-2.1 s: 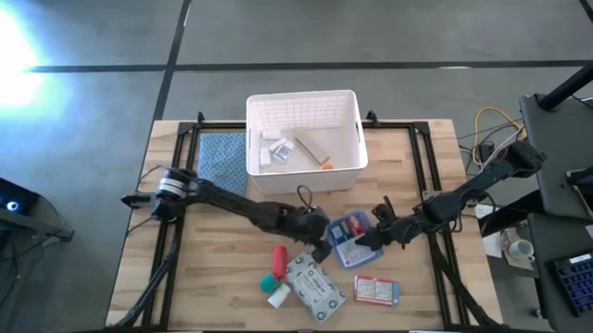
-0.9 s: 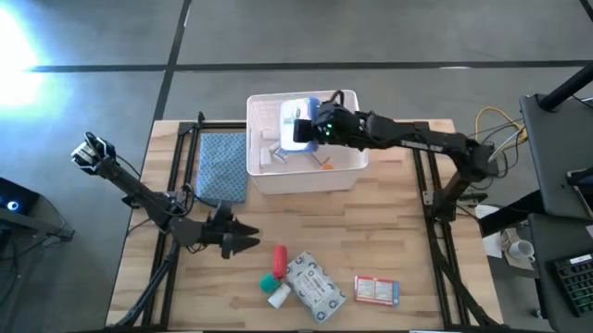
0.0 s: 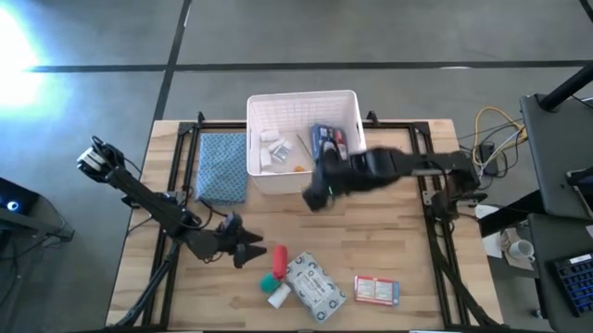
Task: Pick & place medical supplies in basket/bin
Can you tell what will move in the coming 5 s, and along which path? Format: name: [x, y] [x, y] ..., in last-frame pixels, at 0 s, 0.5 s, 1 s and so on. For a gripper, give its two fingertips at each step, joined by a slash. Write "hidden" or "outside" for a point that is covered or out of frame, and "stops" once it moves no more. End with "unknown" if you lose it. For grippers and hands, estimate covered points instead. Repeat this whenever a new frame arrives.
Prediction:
red bandage roll: [280, 261] [280, 261] [280, 261] [281, 262] [284, 254] [281, 244] [294, 179] [313, 113] [297, 160] stops
green bandage roll: [270, 282] [270, 282] [270, 282] [269, 281] [265, 273] [260, 267] stops
robot's left gripper: [263, 239]/[268, 250] [262, 257]/[267, 268] [255, 270]/[259, 283] [247, 276]/[250, 289] [247, 274]/[251, 286] [246, 272]/[250, 285] [244, 270]/[249, 283] [245, 270]/[250, 283] [245, 270]/[250, 282] [246, 272]/[250, 286] [252, 265]/[254, 284]
robot's right gripper: [312, 187]/[327, 176] [309, 258]/[323, 248] [283, 265]/[298, 261] [272, 265]/[287, 259] [277, 254]/[292, 248] [279, 245]/[288, 241] [269, 198]/[274, 195] [309, 114]/[322, 112] [312, 132]/[328, 124] [310, 184]/[322, 171] [320, 222]/[332, 209]

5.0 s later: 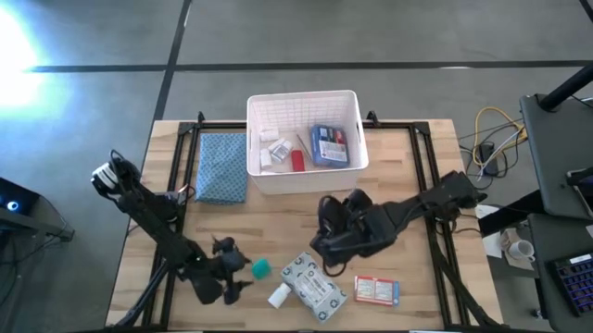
green bandage roll: [261, 268] [261, 268] [262, 270] [261, 258] [266, 170] [270, 145] [275, 141] [278, 137] stops
robot's left gripper: [252, 265]/[254, 284] [255, 253]/[263, 269] [258, 262]/[266, 278] [263, 255]/[267, 263] [268, 171]/[272, 178] [282, 116]/[294, 128] [271, 185]/[277, 207] [263, 241]/[275, 255] [272, 267]/[283, 285] [276, 285]/[288, 303] [264, 281]/[280, 294]
robot's right gripper: [320, 222]/[332, 209] [333, 239]/[346, 228] [338, 245]/[352, 237] [338, 241]/[351, 233] [340, 227]/[354, 220] [343, 230]/[356, 222] [344, 232]/[357, 223] [339, 229]/[352, 221] [341, 250]/[354, 244] [360, 254]/[372, 245] [368, 250]/[378, 239]

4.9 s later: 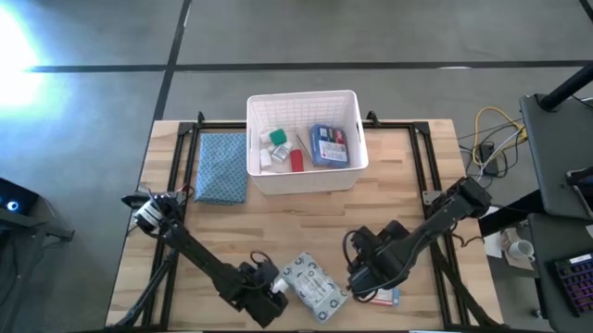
white gauze roll: [277, 288] [270, 277] [263, 266] [266, 197] [285, 144] [293, 136] stops
red and white flat packet: [376, 290] [376, 290] [376, 290] [376, 290] [376, 290] [376, 290] [376, 290] [375, 288] [367, 275] [346, 252] [341, 255]
robot's left gripper: [267, 282]/[282, 296] [265, 274]/[280, 286] [252, 266]/[259, 273] [259, 181]/[267, 189] [272, 119]/[283, 129] [290, 183]/[294, 201] [274, 239]/[280, 257] [273, 240]/[280, 255] [273, 240]/[280, 254] [274, 239]/[281, 254] [286, 250]/[294, 263]
robot's right gripper: [367, 251]/[377, 241] [369, 249]/[378, 238] [369, 251]/[380, 243] [361, 245]/[373, 239] [361, 251]/[373, 246] [387, 286]/[395, 274] [389, 311]/[390, 296] [379, 300]/[381, 286] [367, 278]/[372, 267] [325, 254]/[333, 246] [350, 249]/[360, 243]

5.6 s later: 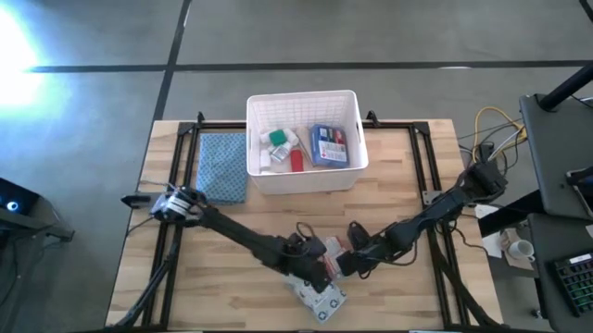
red and white flat packet: [335, 258] [332, 255] [330, 255] [329, 254] [328, 253] [324, 244] [318, 230] [312, 216] [317, 169] [323, 145] hidden
grey patterned pouch: [314, 287] [311, 283] [305, 289] [302, 291] stops
robot's left gripper: [317, 257]/[327, 271] [311, 252]/[322, 265] [313, 252]/[323, 266] [311, 252]/[321, 265] [310, 252]/[319, 266] [309, 253]/[319, 267] [310, 254]/[319, 267] [297, 254]/[307, 269] [277, 247]/[287, 262] [263, 266]/[274, 278] [256, 284]/[266, 292]
robot's right gripper: [344, 261]/[352, 256] [336, 261]/[343, 256] [333, 264]/[339, 257] [326, 263]/[332, 256] [332, 252]/[340, 248] [327, 259]/[334, 255] [332, 255]/[333, 254] [321, 246]/[321, 246] [327, 151]/[327, 151] [330, 140]/[337, 137] [327, 208]/[335, 198]

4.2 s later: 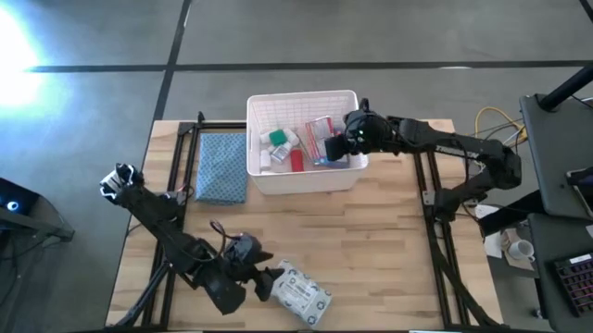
grey patterned pouch: [297, 293] [297, 293] [297, 293] [297, 294] [297, 295] [295, 295] [292, 292] [292, 289] [293, 285] [295, 282] [304, 246]
robot's left gripper: [273, 254]/[284, 268] [253, 273]/[265, 284] [261, 291]/[269, 297] [270, 306]/[280, 312] [281, 302]/[291, 308] [280, 299]/[291, 305] [282, 294]/[293, 301] [283, 289]/[294, 296] [285, 287]/[295, 296] [286, 287]/[295, 297] [275, 291]/[283, 302]
robot's right gripper: [330, 146]/[331, 145] [327, 151]/[337, 145] [334, 245]/[341, 234] [312, 278]/[319, 268] [303, 292]/[308, 282] [292, 299]/[295, 292] [290, 293]/[295, 284] [290, 291]/[296, 279] [291, 284]/[299, 271] [293, 282]/[299, 271] [294, 275]/[297, 270]

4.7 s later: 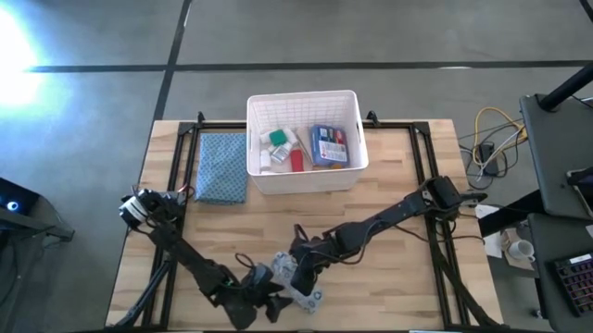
grey patterned pouch: [296, 281] [309, 223] [322, 165] [332, 139] stops
robot's left gripper: [285, 289]/[294, 300] [265, 286]/[272, 296] [265, 276]/[272, 287] [285, 275]/[292, 293] [302, 246]/[300, 266] [248, 212]/[242, 228] [223, 210]/[208, 222] [212, 205]/[197, 220] [222, 199]/[212, 215] [231, 208]/[223, 224] [233, 200]/[227, 216]
robot's right gripper: [295, 280]/[298, 272] [289, 257]/[292, 251] [325, 131]/[332, 128] [323, 130]/[335, 127] [338, 188]/[346, 174] [363, 239]/[368, 223] [310, 261]/[305, 244] [363, 220]/[356, 205] [377, 202]/[371, 190] [391, 199]/[384, 186] [389, 195]/[382, 183]

